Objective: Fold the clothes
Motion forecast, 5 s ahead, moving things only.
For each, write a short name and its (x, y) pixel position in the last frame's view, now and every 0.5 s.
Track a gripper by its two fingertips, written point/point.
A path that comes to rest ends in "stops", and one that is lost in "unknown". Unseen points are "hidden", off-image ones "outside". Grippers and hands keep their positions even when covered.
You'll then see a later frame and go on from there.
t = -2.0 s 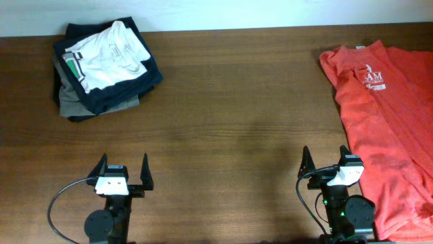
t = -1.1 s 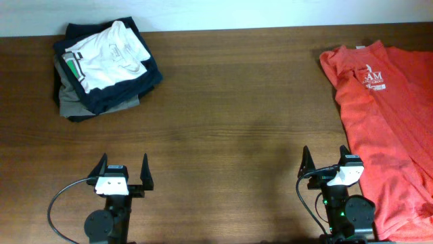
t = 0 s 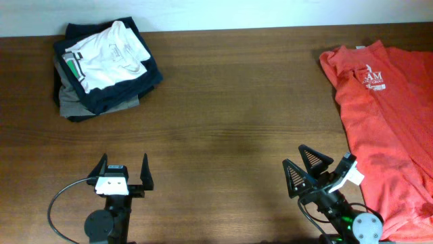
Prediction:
red t-shirt: (395, 132) (395, 132) (395, 132) (395, 132) (370, 128) (275, 111) (275, 111) (275, 111) (275, 111) (274, 110) (272, 108)
robot's left gripper: (107, 156)/(144, 157) (107, 156)/(144, 157) (107, 156)/(144, 157) (107, 156)/(144, 157) (107, 156)/(144, 157) (107, 156)/(144, 157) (107, 156)/(144, 157) (107, 156)/(144, 157) (107, 156)/(144, 157) (107, 156)/(144, 157) (130, 148)/(168, 167)
robot's right gripper: (286, 160)/(301, 147) (323, 58)/(359, 67) (332, 56)/(359, 58) (322, 66)/(346, 63) (295, 50)/(295, 50) (166, 127)/(190, 111) (277, 82)/(310, 86) (341, 143)/(372, 163) (337, 142)/(346, 150) (348, 158)/(348, 158) (324, 168)/(325, 169)

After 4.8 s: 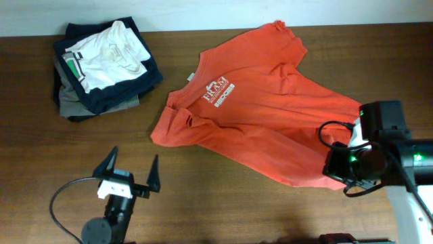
red t-shirt: (272, 108) (272, 108) (272, 108) (273, 110) (274, 111) (274, 111) (267, 111) (258, 102) (267, 91) (271, 108) (253, 138)
robot's left gripper: (117, 151)/(154, 158) (145, 122)/(176, 145) (179, 116)/(209, 132) (179, 123)/(206, 115) (189, 127)/(212, 121) (194, 121)/(202, 119) (187, 108)/(187, 108) (144, 92)/(144, 92) outside (136, 83)/(136, 83) (131, 139)/(161, 139)
robot's right gripper: (328, 169)/(329, 169) (325, 169)/(326, 169) (325, 167)/(326, 167) (322, 169)/(322, 169) (320, 170)/(321, 170) (320, 170)/(321, 170) (321, 167)/(321, 167) (371, 104)/(371, 104) outside (395, 94)/(395, 94) (345, 149)/(384, 168)

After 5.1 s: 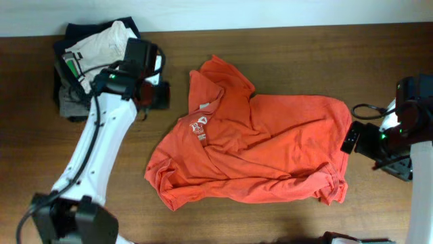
red t-shirt: (249, 144) (249, 144) (249, 144) (249, 144) (249, 144) (242, 140) (238, 137) (234, 137) (228, 137) stops
stack of folded clothes: (106, 69) (106, 69) (74, 61) stops
robot's left gripper: (147, 108)/(164, 108) (157, 82)/(157, 82) (112, 90)/(117, 89) (204, 95)/(225, 105) (199, 95)/(199, 95) (128, 85)/(137, 87) (109, 105)/(133, 102) (143, 142)/(163, 139) (121, 154)/(131, 151) (104, 145)/(137, 133) (152, 104)/(180, 102)
robot's right gripper: (344, 149)/(383, 168) (345, 150)/(379, 167) (345, 149)/(379, 165) (344, 147)/(377, 164) (344, 147)/(377, 164) (344, 147)/(377, 164) (340, 150)/(373, 167) (338, 150)/(370, 166) (338, 145)/(370, 162) (301, 148)/(338, 158) (299, 110)/(322, 116)

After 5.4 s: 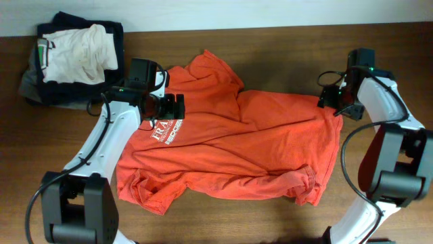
red t-shirt: (226, 137) (232, 131) (240, 125) (249, 121) (249, 121) (249, 121) (249, 121) (249, 121) (251, 119) (256, 109) (257, 103)
robot's left gripper: (154, 109)/(183, 108) (154, 109)/(184, 108) (154, 107)/(184, 106) (143, 119)/(176, 118) (139, 156)/(173, 153) (168, 187)/(195, 179) (180, 186)/(181, 186) (179, 185)/(179, 185) (168, 180)/(168, 180) (176, 108)/(176, 108) (154, 109)/(180, 101)
robot's right gripper: (321, 105)/(345, 114) (329, 105)/(329, 105) (360, 50)/(375, 55) (362, 66)/(396, 82) (345, 104)/(382, 124) (333, 120)/(368, 138) (327, 130)/(360, 148) (320, 135)/(336, 144) (341, 149)/(341, 149) (343, 123)/(343, 123) (332, 108)/(358, 125)

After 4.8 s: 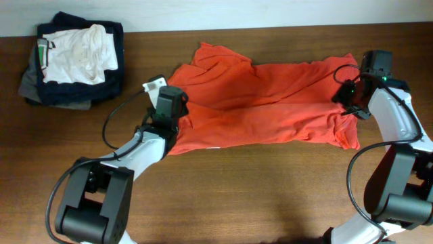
red t-shirt: (257, 103) (256, 103) (239, 124) (235, 129) (236, 142) (237, 149) (237, 149) (237, 149) (237, 149) (237, 150) (237, 157)
robot's left gripper: (163, 98)/(173, 93) (179, 125)/(179, 125) (145, 171)/(145, 171) (161, 151)/(161, 151) (162, 164)/(162, 164) (147, 89)/(181, 87) (155, 82)/(178, 86) (169, 82)/(169, 82) (169, 82)/(169, 82) (169, 83)/(169, 83) (153, 101)/(153, 101)
robot's right gripper: (336, 97)/(357, 110) (331, 127)/(331, 127) (342, 159)/(342, 159) (308, 129)/(308, 129) (314, 157)/(314, 157) (324, 115)/(358, 131) (313, 115)/(346, 127) (317, 84)/(346, 88) (334, 93)/(334, 94) (328, 90)/(334, 91) (354, 98)/(354, 98)

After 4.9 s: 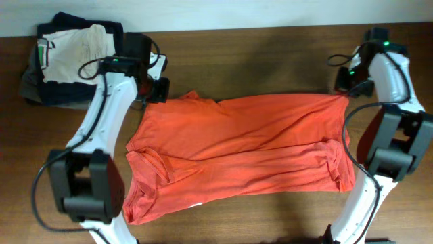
red t-shirt: (237, 153) (238, 168) (235, 174) (226, 171) (183, 157) (209, 157) (188, 157) (188, 157) (188, 157) (207, 154) (236, 149)
robot's left gripper: (161, 92)/(161, 92) (137, 138)/(137, 138) (129, 172)/(161, 167) (174, 169)/(174, 169) (93, 139)/(120, 124) (112, 135)/(140, 122) (130, 126)/(159, 119) (130, 126)/(159, 119) (126, 130)/(155, 122) (124, 130)/(154, 122) (154, 145)/(177, 138)
robot's right gripper: (341, 93)/(341, 93) (367, 118)/(367, 118) (344, 138)/(376, 155) (320, 146)/(336, 154) (286, 140)/(309, 150) (315, 145)/(315, 145) (215, 143)/(236, 141) (222, 160)/(231, 158) (235, 162)/(266, 159) (261, 157)/(262, 157) (306, 133)/(333, 149)

